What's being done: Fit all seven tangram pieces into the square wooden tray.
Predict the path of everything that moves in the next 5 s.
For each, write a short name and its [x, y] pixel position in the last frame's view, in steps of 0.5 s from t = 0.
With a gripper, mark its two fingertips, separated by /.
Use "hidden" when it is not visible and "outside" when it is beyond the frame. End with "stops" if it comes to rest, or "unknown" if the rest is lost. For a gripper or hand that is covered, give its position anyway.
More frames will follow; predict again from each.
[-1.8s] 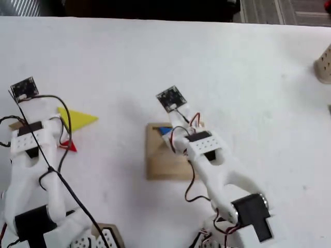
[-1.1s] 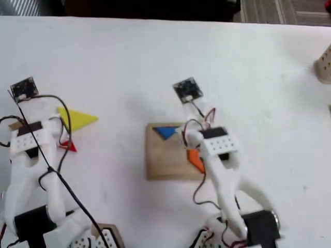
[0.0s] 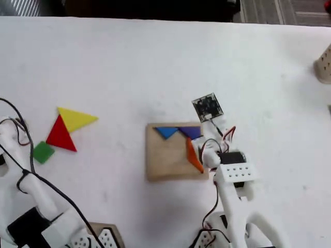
small brown triangle: [21, 126] [21, 126] [21, 126] [21, 126] [21, 126] [21, 126] [21, 126] [19, 126] [19, 126] [9, 116] [65, 101]
left gripper: [24, 129]/[16, 135] [19, 120]/[10, 128] [23, 116]/[11, 128] [28, 114]/[14, 130] [31, 115]/[15, 131] [31, 116]/[15, 132] [29, 116]/[14, 132] [25, 121]/[14, 131] [24, 122]/[14, 131] [14, 112]/[5, 121] [73, 100]/[61, 103]
right gripper: [195, 144]/[201, 142] [195, 144]/[201, 142] [195, 144]/[201, 142] [195, 144]/[201, 142] [195, 144]/[201, 142] [195, 144]/[201, 142] [195, 144]/[201, 142] [195, 144]/[201, 142] [195, 144]/[201, 142] [195, 144]/[201, 142] [224, 147]/[230, 146]

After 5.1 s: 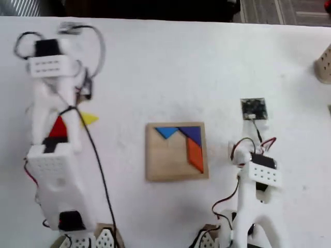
small brown triangle: [80, 98] [158, 138] [162, 160] [165, 172] [164, 170] [163, 169] [162, 168] [164, 166] [169, 164] [172, 162] [173, 161]
left gripper: [88, 97]/[76, 99] [154, 140]/[155, 129] [161, 163]/[160, 151] [164, 175]/[162, 164] [162, 174]/[159, 164] [160, 173]/[157, 163] [159, 172]/[157, 162] [163, 171]/[160, 160] [166, 171]/[164, 160] [169, 172]/[167, 160] [156, 162]/[153, 152]

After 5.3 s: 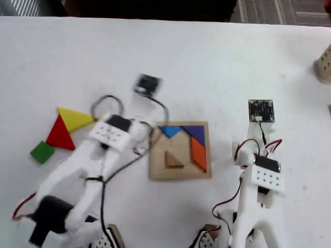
small brown triangle: [173, 161] [173, 159] [173, 157] [173, 156] hidden hidden [183, 149] [184, 151] [184, 150] [186, 149] [187, 148]
left gripper: [143, 152]/[140, 145] [128, 146]/[122, 141] [113, 140]/[105, 137] [100, 135]/[92, 134] stops
right gripper: [235, 147]/[241, 147] [212, 154]/[217, 153] [188, 162]/[193, 159] [169, 166]/[174, 163] [167, 157]/[172, 155] [168, 149]/[173, 147] [179, 143]/[184, 141] [175, 155]/[180, 153] [176, 158]/[181, 156] [181, 155]/[186, 152] [183, 153]/[188, 151]

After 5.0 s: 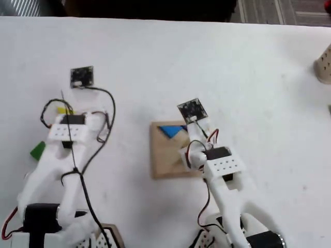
left gripper: [98, 136]/[89, 134] [57, 141]/[47, 141] [49, 151]/[39, 148] [44, 153]/[31, 146] [48, 153]/[32, 144] [52, 157]/[37, 146] [50, 154]/[37, 144] [38, 141]/[31, 132] [42, 145]/[32, 136] [46, 149]/[32, 139] [49, 153]/[33, 142]

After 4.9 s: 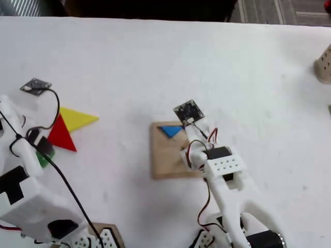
left gripper: [49, 152]/[32, 141] [50, 155]/[35, 146] [52, 158]/[38, 150] [49, 157]/[35, 148] [46, 153]/[28, 141] [48, 154]/[26, 143] [49, 161]/[30, 152] [51, 168]/[34, 161] [49, 167]/[29, 156] [51, 168]/[33, 156] [50, 163]/[36, 153]

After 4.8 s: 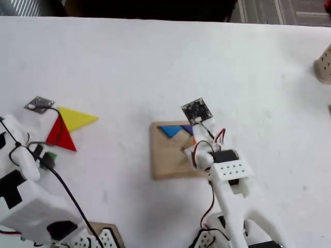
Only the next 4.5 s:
green square: [46, 160] [47, 160] [48, 160] [48, 161] [48, 162] [47, 162] [47, 164] [47, 167] [50, 161] [65, 148]
left gripper: [51, 166]/[36, 154] [49, 160]/[36, 151] [57, 159]/[39, 153] [62, 163]/[42, 157] [61, 163]/[42, 159] [59, 163]/[41, 159] [57, 165]/[43, 161] [56, 168]/[42, 163] [59, 160]/[45, 154] [75, 147]/[62, 141]
right gripper: [187, 152]/[192, 150] [187, 152]/[192, 150] [187, 152]/[192, 150] [187, 152]/[192, 150] [187, 152]/[192, 150] [187, 152]/[192, 150] [187, 152]/[192, 150] [187, 152]/[192, 150] [195, 151]/[200, 149] [214, 154]/[220, 153]

